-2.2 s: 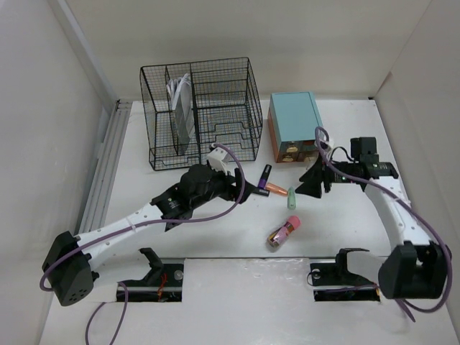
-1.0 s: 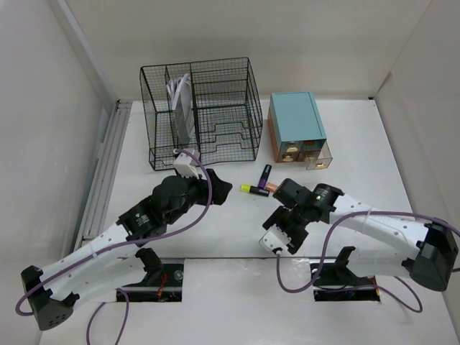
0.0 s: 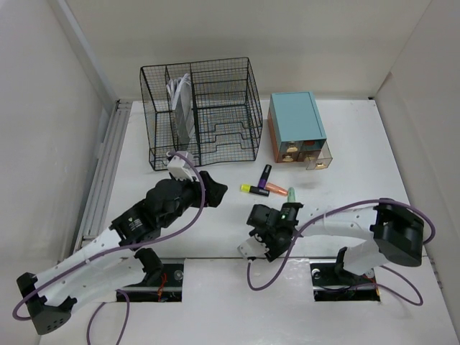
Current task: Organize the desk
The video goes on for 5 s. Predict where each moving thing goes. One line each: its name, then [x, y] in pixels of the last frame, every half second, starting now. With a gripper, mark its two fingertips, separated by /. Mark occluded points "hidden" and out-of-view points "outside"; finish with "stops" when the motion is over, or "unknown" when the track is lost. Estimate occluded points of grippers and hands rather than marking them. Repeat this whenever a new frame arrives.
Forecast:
clear tube with pink cap: hidden hidden hidden hidden [315, 141] [317, 141] [316, 144] [316, 148] [316, 150] [315, 152] [314, 154]
robot's right gripper: [280, 246]/[270, 232] [279, 242]/[270, 231] [277, 197]/[273, 182] [302, 154]/[309, 140] [305, 146]/[313, 133] [308, 144]/[314, 131] [308, 150]/[312, 137] [310, 152]/[311, 138] [312, 155]/[312, 141] stops

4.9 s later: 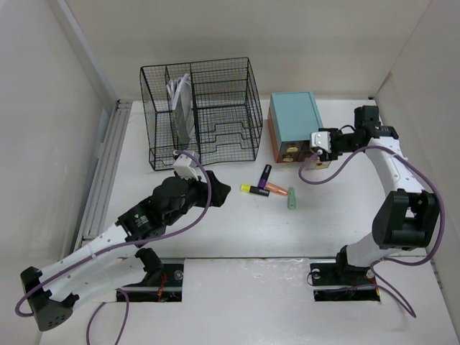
clear drawer with gold handle: [317, 157] [317, 157] [317, 157] [317, 157] [317, 157] [316, 155] [309, 148] stops
robot's left gripper: [209, 184]/[229, 187] [209, 184]/[229, 187] [209, 184]/[229, 187] [209, 184]/[229, 186] [208, 184]/[228, 186] [215, 183]/[234, 186] [218, 182]/[236, 186] [220, 182]/[238, 186] [263, 183]/[265, 184] [283, 176]/[296, 173] [285, 165]/[298, 159]
robot's right gripper: [314, 153]/[314, 139] [314, 153]/[313, 139] [316, 154]/[315, 136] [318, 159]/[317, 142] [319, 155]/[319, 155] [313, 169]/[313, 169] [300, 152]/[300, 152] [308, 145]/[308, 145] [309, 147]/[326, 124] [327, 128]/[327, 128] [330, 134]/[330, 134]

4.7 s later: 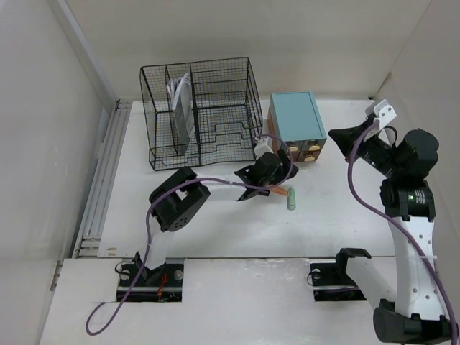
clear drawer with gold handle: [287, 149] [287, 149] [287, 149] [287, 149] [287, 149] [287, 149] [288, 150] [288, 154] [289, 159] [290, 162] [290, 166]
robot's left gripper: [284, 173]/[297, 169] [284, 164]/[296, 158] [279, 167]/[290, 161] [283, 165]/[292, 159] [284, 162]/[291, 156] [286, 160]/[291, 156] [286, 161]/[291, 157] [288, 166]/[293, 163] [291, 172]/[296, 168] [293, 178]/[297, 175] [306, 195]/[319, 188]
robot's right gripper: [329, 130]/[329, 130] [332, 134]/[332, 134] [332, 135]/[332, 135] [330, 138]/[330, 138] [329, 140]/[329, 140] stops

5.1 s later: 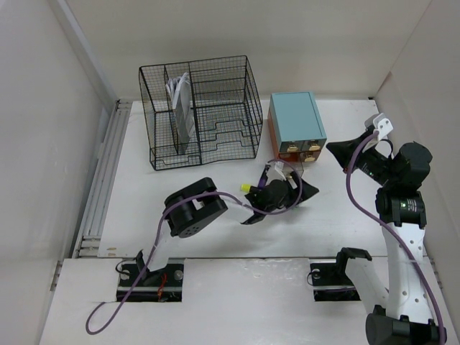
robot's left gripper: [304, 196]/[318, 189] [292, 186]/[293, 185] [230, 205]/[249, 207] [219, 212]/[238, 214] [218, 213]/[238, 215] [218, 214]/[237, 216] [218, 215]/[237, 217] [218, 215]/[237, 217] [218, 215]/[235, 217] [215, 216]/[233, 217] [212, 216]/[229, 217]
robot's right gripper: [327, 143]/[327, 143] [322, 150]/[338, 136] [308, 178]/[309, 175] [294, 195]/[298, 182] [311, 210]/[301, 186] [302, 205]/[288, 189] [298, 211]/[285, 201] [301, 211]/[288, 202] [297, 204]/[287, 197] [295, 210]/[286, 205] [290, 214]/[285, 211]

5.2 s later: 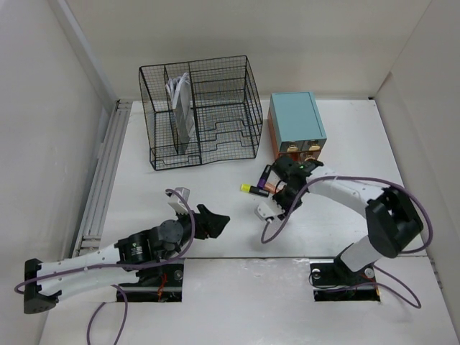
robot's right gripper: [285, 212]/[280, 207] [288, 166]/[289, 159] [286, 165]/[288, 159] [283, 163]/[286, 152] [265, 202]/[266, 194] [273, 199]/[275, 191] [270, 193]/[272, 185] [273, 186]/[275, 178] [271, 191]/[274, 183] [271, 194]/[272, 189] [275, 170]/[276, 165]

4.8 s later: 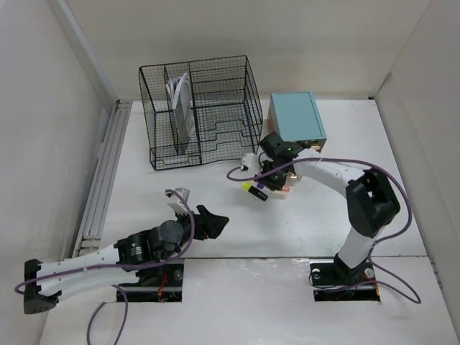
orange highlighter: [278, 188] hidden hidden [293, 167] hidden hidden hidden hidden hidden hidden hidden
clear drawer with gold handle: [290, 166] [290, 166] [290, 166] [290, 166] [290, 166] hidden hidden [287, 149] stops
robot's right gripper: [272, 189]/[273, 184] [284, 159]/[286, 154] [289, 158]/[293, 151] [287, 177]/[287, 177] [292, 181]/[292, 181] [296, 166]/[296, 166] [292, 163]/[292, 163] [310, 142]/[310, 142] [305, 159]/[317, 159] [306, 164]/[315, 168] [304, 160]/[312, 165]

